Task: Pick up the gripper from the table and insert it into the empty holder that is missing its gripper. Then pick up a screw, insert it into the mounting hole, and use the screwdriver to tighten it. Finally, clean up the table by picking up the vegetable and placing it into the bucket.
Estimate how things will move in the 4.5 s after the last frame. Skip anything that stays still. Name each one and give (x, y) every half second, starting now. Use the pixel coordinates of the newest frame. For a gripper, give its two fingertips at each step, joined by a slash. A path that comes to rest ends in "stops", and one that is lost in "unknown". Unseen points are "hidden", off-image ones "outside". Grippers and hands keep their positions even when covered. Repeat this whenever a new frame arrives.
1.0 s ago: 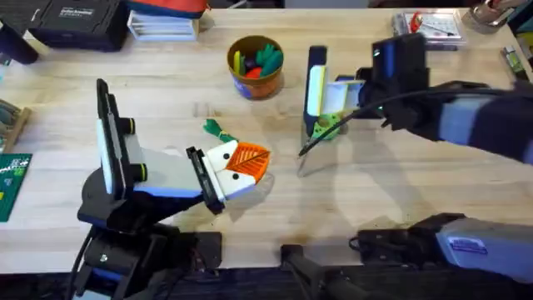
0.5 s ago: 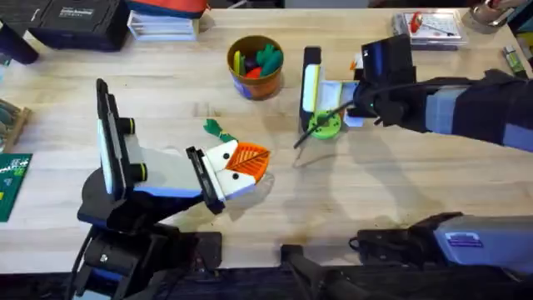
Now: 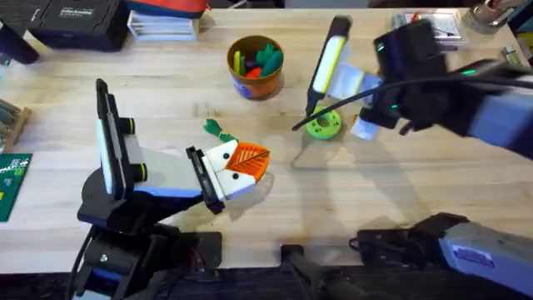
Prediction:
green toy vegetable: (222, 133) (222, 133) (222, 133) (222, 133) (222, 133) (221, 125) (220, 117) (220, 109) (241, 65) (244, 64)
left gripper: (269, 151)/(271, 153) (266, 146)/(273, 157) (245, 122)/(274, 158) (205, 105)/(247, 113) (197, 136)/(240, 124) (202, 126)/(234, 117) (208, 116)/(229, 110) (213, 107)/(223, 103) (234, 61)/(245, 56) (226, 63)/(267, 39)
right gripper: (360, 75)/(352, 118) (352, 109)/(331, 158) (330, 136)/(303, 190) (316, 124)/(288, 178) (345, 92)/(298, 127) (347, 90)/(300, 124) (349, 88)/(301, 122) (351, 87)/(303, 120) (346, 90)/(299, 123) (343, 92)/(296, 125)

